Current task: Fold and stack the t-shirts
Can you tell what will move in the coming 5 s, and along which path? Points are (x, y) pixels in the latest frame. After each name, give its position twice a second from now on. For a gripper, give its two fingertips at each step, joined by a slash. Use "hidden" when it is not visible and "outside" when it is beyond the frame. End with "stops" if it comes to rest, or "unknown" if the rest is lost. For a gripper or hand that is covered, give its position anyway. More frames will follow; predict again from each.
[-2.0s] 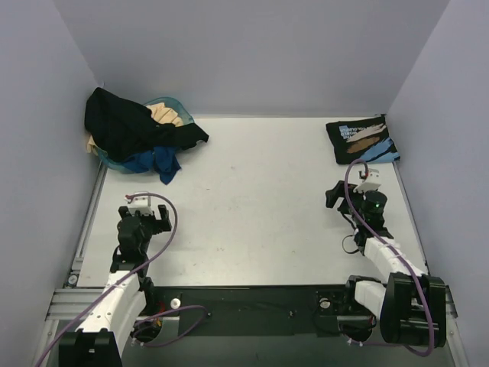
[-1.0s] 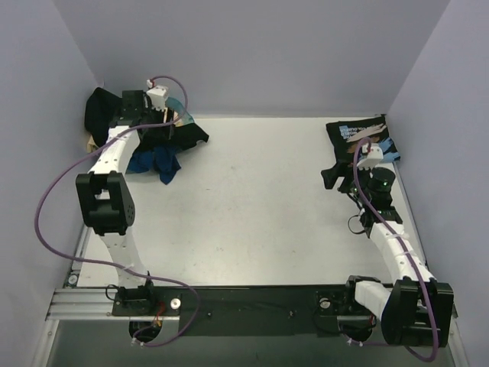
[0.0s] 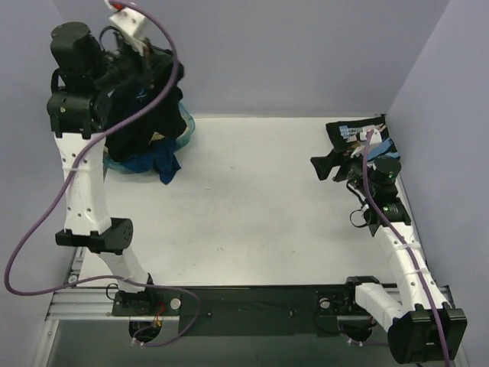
black t-shirt with blue star: (145, 109) (202, 166) (219, 190) (219, 192) (228, 192) (244, 203) (250, 203) (251, 203) (271, 190) (313, 176) (319, 174)
robot's left gripper: (173, 56)/(173, 56) (225, 106)/(225, 106) (246, 138)/(246, 138) (249, 130)/(249, 130) (252, 129)/(252, 129) (303, 162)/(303, 162) (321, 173)/(321, 173) (321, 171)/(321, 171) (259, 114)/(270, 126) (230, 167)/(233, 185) (270, 200)/(272, 218)
robot's right gripper: (312, 158)/(333, 153) (306, 148)/(323, 142) (276, 183)/(286, 170) (248, 238)/(264, 220) (261, 182)/(263, 181) (325, 173)/(339, 178) (308, 209)/(330, 213) (316, 202)/(318, 202) (328, 144)/(329, 145) (339, 96)/(339, 97) (337, 91)/(337, 93)

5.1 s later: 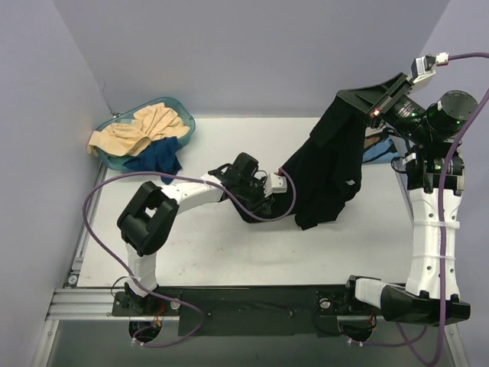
black t-shirt with blue star: (319, 174) (295, 170) (269, 165) (263, 159) (264, 193) (265, 205) (268, 205) (272, 204) (276, 205) (290, 197) (282, 175)
robot's left gripper: (270, 207)/(271, 211) (215, 154)/(215, 154) (175, 125)/(175, 125) (171, 126)/(171, 126) (201, 168)/(205, 179) (218, 166)/(221, 175) (219, 243)/(224, 255) (230, 248)/(236, 261) (228, 245)/(228, 245) (198, 185)/(198, 185) (189, 191)/(189, 191)
robot's right gripper: (339, 92)/(339, 93) (368, 99)/(368, 100) (383, 104)/(384, 105) (379, 114)/(381, 115) (337, 134)/(339, 135) (330, 159)/(331, 161) (330, 167)/(332, 168) (340, 171)/(342, 172) (345, 170)/(346, 172) (365, 142)/(366, 144) (365, 131)/(366, 132)

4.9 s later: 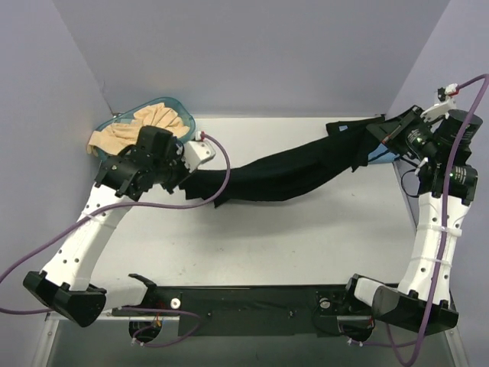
black t-shirt with blue star: (286, 170) (258, 207) (258, 207) (259, 207) (268, 201) (270, 166) (273, 132) (283, 75) (274, 106) (259, 186) (257, 208)
robot's left gripper: (184, 178)/(184, 178) (197, 241)/(197, 242) (196, 243)/(197, 251) (198, 245)/(198, 245) (181, 209)/(181, 209) (129, 106)/(129, 106) (148, 40)/(148, 40) outside (141, 103)/(141, 103) (160, 250)/(160, 250) (156, 255)/(156, 255)
robot's right gripper: (368, 126)/(370, 127) (332, 174)/(333, 175) (332, 172)/(334, 173) (333, 169)/(334, 171) (353, 157)/(354, 158) (375, 104)/(376, 105) (365, 27)/(365, 29) outside (365, 128)/(365, 130) (324, 246)/(325, 247) (324, 258)/(333, 269)

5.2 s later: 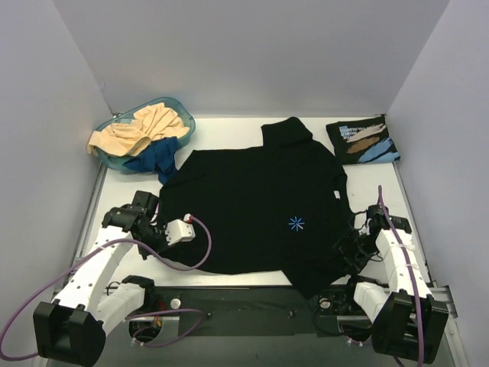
black t-shirt with blue star: (257, 208) (259, 199) (260, 189) (261, 186) (261, 186) (261, 186) (262, 186) (266, 197) (271, 212) (274, 217) (274, 217)
robot's left gripper: (157, 253)/(157, 253) (154, 234)/(154, 234) (157, 206)/(157, 206) (158, 205)/(158, 205) (157, 204)/(163, 211) (166, 189)/(174, 204) (172, 227)/(175, 244) (171, 236)/(171, 236) (173, 260)/(173, 260) (171, 215)/(175, 231) (197, 195)/(211, 202)
robot's right gripper: (327, 260)/(336, 270) (331, 242)/(333, 244) (332, 202)/(333, 204) (327, 193)/(329, 194) (327, 191)/(331, 195) (354, 195)/(364, 203) (347, 225)/(353, 233) (361, 233)/(362, 235) (369, 255)/(369, 257) (384, 247)/(387, 260) (340, 149)/(357, 155)

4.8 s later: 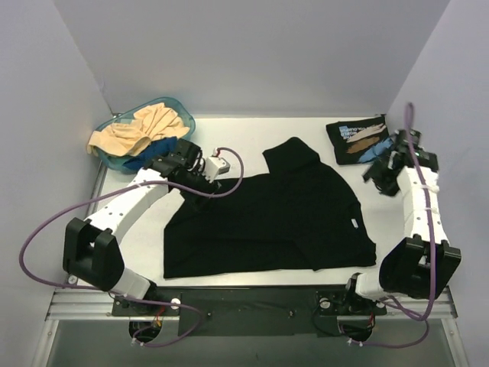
black t-shirt with blue star: (274, 217) (274, 217) (273, 217) (273, 215) (271, 216) (265, 221) (264, 223) (264, 224) (264, 227) stops
robot's left gripper: (198, 198)/(208, 209) (201, 206)/(216, 209) (202, 206)/(217, 208) (203, 196)/(215, 198) (203, 197)/(203, 197) (174, 189)/(174, 189) (162, 184)/(162, 184) (166, 177)/(166, 177) (169, 211)/(169, 211) (164, 202)/(164, 202) (165, 216)/(165, 216)
robot's right gripper: (367, 182)/(380, 191) (311, 144)/(326, 148) (305, 152)/(308, 154) (304, 155)/(306, 155) (305, 153)/(306, 154) (315, 171)/(317, 172) (332, 201)/(334, 202) (331, 202)/(333, 203) (331, 227)/(333, 228) (341, 216)/(343, 217) (338, 234)/(340, 235)

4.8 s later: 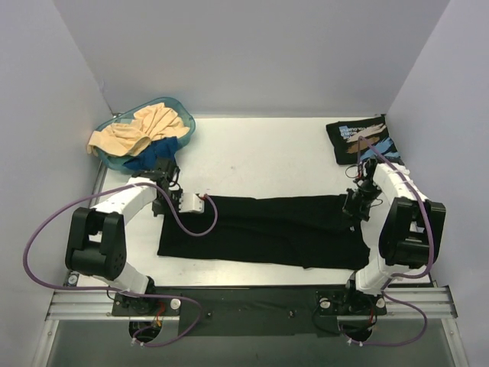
robot's left gripper: (165, 213)/(165, 213) (168, 201)/(166, 219) (262, 185)/(266, 194) (301, 201)/(307, 206) (299, 200)/(305, 205) (302, 203)/(302, 203) (300, 198)/(300, 198) (297, 193)/(297, 193) (291, 206)/(291, 206) (287, 215)/(287, 215) (287, 215)/(287, 215)
robot's right gripper: (339, 230)/(341, 231) (335, 234)/(346, 239) (343, 218)/(351, 223) (343, 216)/(345, 218) (343, 215)/(345, 217) (343, 217)/(345, 218) (346, 216)/(348, 217) (337, 229)/(339, 230) (326, 243)/(328, 244) (322, 240)/(332, 247) (314, 245)/(319, 249)

